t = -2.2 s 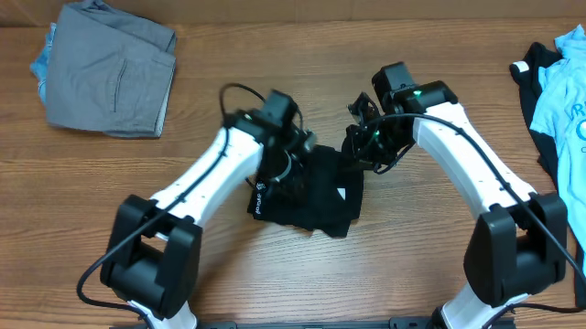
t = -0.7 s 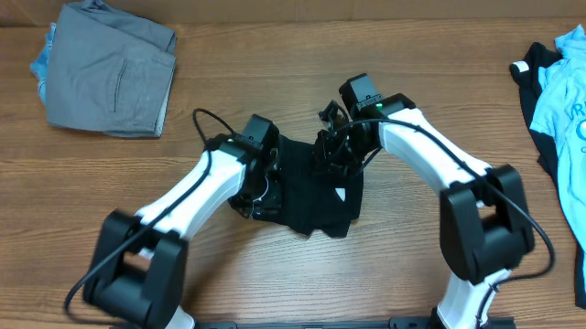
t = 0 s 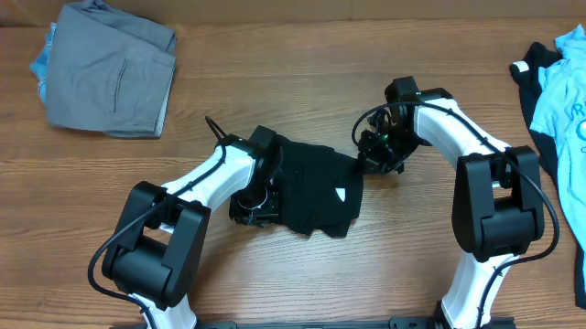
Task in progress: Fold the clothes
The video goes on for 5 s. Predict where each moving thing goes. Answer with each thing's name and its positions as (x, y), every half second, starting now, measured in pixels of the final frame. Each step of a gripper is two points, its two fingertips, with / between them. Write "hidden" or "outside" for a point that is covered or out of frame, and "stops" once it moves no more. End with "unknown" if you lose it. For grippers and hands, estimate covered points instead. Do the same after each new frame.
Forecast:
folded black garment with white logo: (306, 186) (306, 186) (306, 186) (306, 186) (306, 186) (306, 186) (306, 186) (299, 188) (290, 190) stops
robot's left gripper: (263, 225)/(265, 224) (263, 169)/(282, 169) (273, 147)/(287, 146) (265, 149)/(280, 146) (211, 148)/(228, 141) (216, 158)/(245, 152) (251, 197)/(267, 197) (244, 214)/(257, 212) (221, 222)/(236, 218) (206, 176)/(246, 168) (232, 176)/(268, 174)
robot's right gripper: (357, 173)/(357, 173) (353, 140)/(358, 141) (316, 186)/(319, 187) (329, 222)/(331, 222) (358, 230)/(358, 230) (358, 191)/(369, 195) (326, 190)/(335, 193) (333, 215)/(335, 216) (358, 213)/(358, 213) (341, 185)/(380, 199) (341, 183)/(379, 196)

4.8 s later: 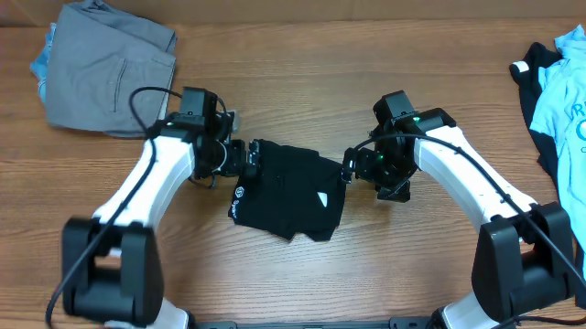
folded black garment with white logo: (289, 190) (289, 190) (295, 190) (271, 149) (214, 106) (167, 86) (144, 78) (122, 71) (106, 66) (101, 67) (101, 67)
robot's left gripper: (223, 168)/(261, 164) (240, 176)/(270, 175) (269, 180)/(272, 180) (250, 138)/(252, 139) (180, 86)/(183, 86) (133, 54)/(136, 54) (93, 50)/(97, 50) (72, 61)/(75, 61) (54, 58)/(63, 57) (23, 65)/(71, 57) (67, 80)/(104, 63)
robot's right gripper: (340, 184)/(380, 197) (340, 182)/(378, 194) (340, 181)/(378, 193) (340, 182)/(378, 194) (345, 195)/(384, 206) (346, 198)/(386, 210) (347, 202)/(388, 215) stops

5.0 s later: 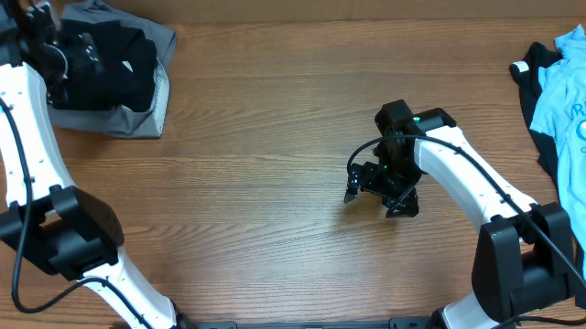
robot's left gripper: (67, 80)/(104, 63) (119, 124)/(150, 109) (121, 115)/(150, 102) (144, 119)/(163, 112) (151, 111)/(170, 105) (156, 119)/(178, 114) (123, 128)/(148, 122) (110, 75)/(110, 75) (106, 90)/(107, 90) (110, 99)/(111, 99) (78, 64)/(78, 64)

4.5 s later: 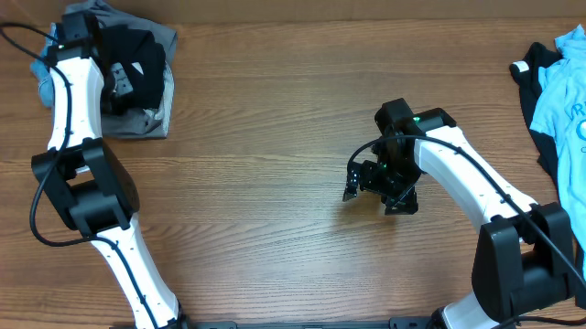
robot's left gripper: (110, 99)/(111, 99) (78, 64)/(78, 64) (59, 96)/(68, 91) (42, 98)/(73, 82) outside/(39, 3) (77, 29)/(137, 13) (84, 112)/(156, 109) (110, 224)/(176, 229) (145, 227)/(197, 223) (158, 253)/(206, 244) (160, 261)/(208, 251)
robot's right gripper: (346, 201)/(387, 213) (346, 201)/(387, 212) (346, 201)/(388, 213) (347, 203)/(388, 215) (351, 178)/(393, 189) (416, 210)/(463, 220) (452, 231)/(496, 244) (458, 221)/(503, 237) (477, 207)/(524, 230) (476, 214)/(524, 237) (477, 216)/(525, 240)

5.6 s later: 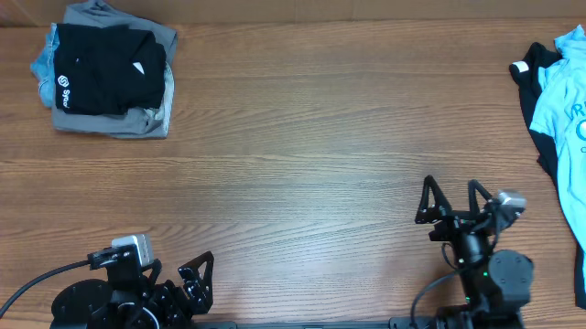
robot's left gripper: (161, 261)/(208, 251) (161, 261)/(208, 251) (161, 261)/(208, 251) (161, 261)/(208, 251) (157, 228)/(205, 223) (165, 188)/(214, 196) (160, 186)/(210, 191) (163, 190)/(213, 196) stops

